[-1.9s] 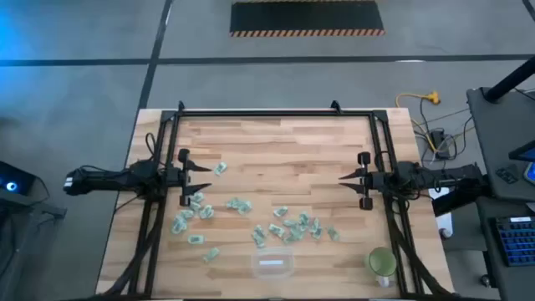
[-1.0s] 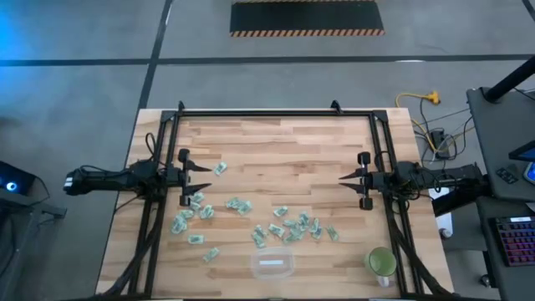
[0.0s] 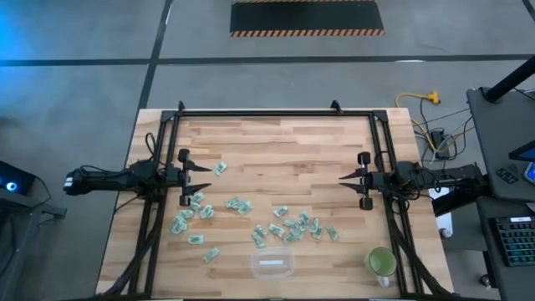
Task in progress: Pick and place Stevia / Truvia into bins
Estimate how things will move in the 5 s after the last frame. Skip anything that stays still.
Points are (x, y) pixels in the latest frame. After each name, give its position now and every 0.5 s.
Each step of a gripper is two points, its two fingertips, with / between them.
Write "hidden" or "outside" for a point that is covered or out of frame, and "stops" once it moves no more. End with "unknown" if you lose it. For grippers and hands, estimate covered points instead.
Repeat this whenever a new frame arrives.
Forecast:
green sweetener packet: (220, 168) (220, 168) (220, 168) (220, 168) (220, 168) (220, 168) (220, 168) (221, 168) (222, 168) hidden (260, 232)
robot's left gripper: (212, 172)/(212, 184) (212, 172)/(212, 184) (212, 171)/(212, 183) (211, 169)/(211, 180) (217, 170)/(218, 181) (216, 156)/(220, 165) (216, 156)/(220, 165) (216, 164)/(221, 171) (219, 170)/(220, 171) (241, 189)/(241, 189) (260, 232)/(260, 232)

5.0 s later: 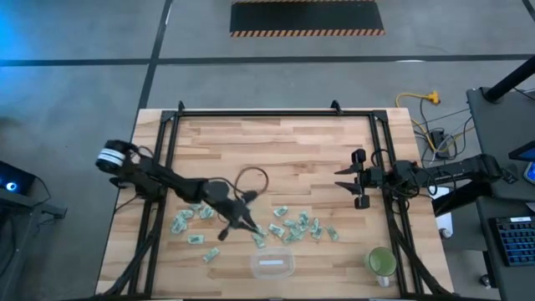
green sweetener packet: (260, 232) (266, 248) (270, 258) stops
green sweetener packet: (281, 212) (281, 212) (281, 212) (281, 212) (281, 212) (281, 212) (281, 212) (281, 217) (283, 243) (281, 258) (280, 263)
robot's left gripper: (260, 232)/(260, 232) (267, 257)/(267, 257) (272, 255)/(268, 259) (266, 223)/(262, 232) (246, 204)/(244, 213) (240, 200)/(239, 209) stops
robot's right gripper: (334, 181)/(334, 174) (334, 181)/(333, 174) (334, 181)/(333, 174) (325, 198)/(324, 192) (301, 211)/(300, 206) (284, 215)/(283, 212) (283, 211)/(282, 208) (282, 211)/(282, 211) (287, 247)/(287, 247) (282, 254)/(282, 254) (283, 257)/(278, 251)

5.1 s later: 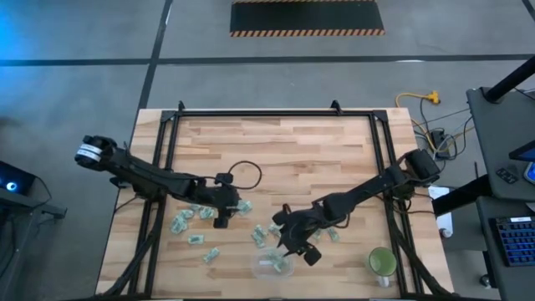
green sweetener packet: hidden hidden hidden (232, 206) (242, 220) (257, 243) (270, 262) stops
green sweetener packet: hidden hidden hidden hidden hidden hidden hidden hidden (304, 219) (301, 225) (294, 240)
robot's left gripper: (240, 200)/(239, 208) (236, 194)/(236, 203) (227, 195)/(228, 204) (227, 202)/(227, 203) (245, 214)/(245, 214) (259, 254)/(259, 254) (270, 255)/(268, 259) (266, 237)/(264, 246) (263, 238)/(261, 246) (257, 236)/(256, 244) (251, 231)/(251, 239)
robot's right gripper: (284, 254)/(279, 247) (287, 246)/(283, 239) (288, 244)/(285, 239) (288, 240)/(286, 235) (297, 213)/(296, 210) (299, 213)/(298, 210) (301, 216)/(300, 212) (306, 221)/(305, 217) (307, 214)/(306, 209) (307, 212)/(307, 212) (299, 222)/(299, 222)

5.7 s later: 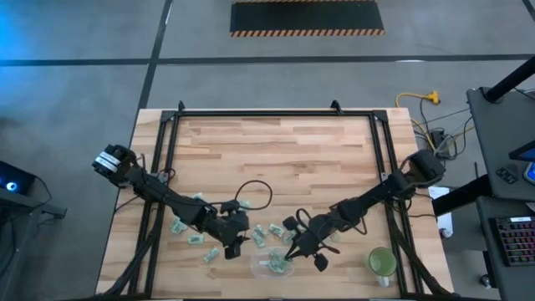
green sweetener packet: (239, 205) (239, 205) (239, 205) hidden hidden hidden (266, 263) stops
green sweetener packet: (245, 208) (245, 208) (245, 208) hidden hidden (254, 217) (251, 213) stops
robot's left gripper: (249, 228)/(249, 237) (248, 228)/(249, 236) (243, 209)/(246, 217) (242, 206)/(245, 213) (243, 211)/(243, 211) (259, 222)/(259, 222) (263, 265)/(263, 265) (265, 261)/(264, 263) (266, 254)/(263, 262) (259, 236)/(259, 243) (252, 223)/(253, 230)
robot's right gripper: (285, 258)/(285, 258) (286, 260)/(282, 254) (290, 241)/(287, 234) (293, 240)/(290, 234) (293, 239)/(290, 234) (296, 238)/(293, 232) (297, 236)/(295, 231) (298, 231)/(297, 227) (306, 228)/(304, 222) (305, 231)/(302, 224) (303, 227)/(302, 224)

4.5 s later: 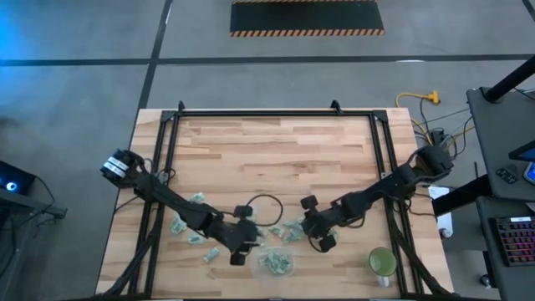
green sweetener packet: hidden hidden (301, 225) (294, 241) (289, 249) (285, 256) (282, 261) stops
robot's left gripper: (259, 236)/(259, 243) (252, 223)/(253, 230) (239, 210)/(241, 216) (240, 208)/(243, 214) (242, 208)/(244, 214) (242, 208)/(245, 214) (243, 208)/(245, 215) (251, 208)/(253, 214) (252, 212)/(254, 219) (252, 217)/(252, 217) (258, 223)/(258, 223)
robot's right gripper: (305, 231)/(302, 224) (303, 227)/(302, 224) (300, 220)/(300, 220) (295, 249)/(295, 249) (290, 256)/(290, 256) (286, 259)/(286, 259) (287, 261)/(286, 260) (292, 251)/(288, 243) (299, 242)/(296, 236) (299, 242)/(297, 236) (304, 219)/(303, 215)

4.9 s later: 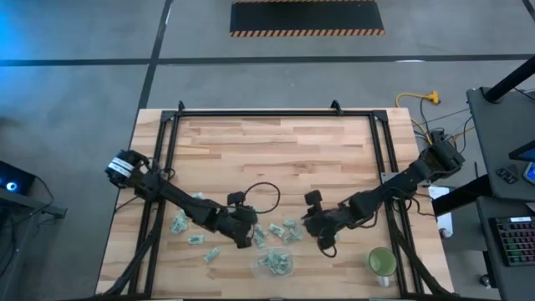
green sweetener packet: hidden (267, 249) (266, 264) (267, 263) (264, 267) stops
robot's left gripper: (256, 219)/(256, 219) (265, 261)/(265, 261) (263, 268)/(263, 268) (265, 264)/(264, 266) (266, 261)/(263, 267) (266, 261)/(263, 267) (266, 261)/(263, 267) (266, 261)/(263, 267) (266, 261)/(263, 267) (266, 244)/(265, 251) (266, 244)/(264, 251)
robot's right gripper: (303, 222)/(302, 218) (305, 217)/(304, 214) (305, 217)/(304, 213) (306, 219)/(305, 214) (312, 232)/(310, 227) (316, 232)/(314, 227) (313, 228)/(312, 226) (312, 225)/(312, 225) (308, 223)/(308, 223) (306, 227)/(306, 227) (307, 234)/(304, 229)

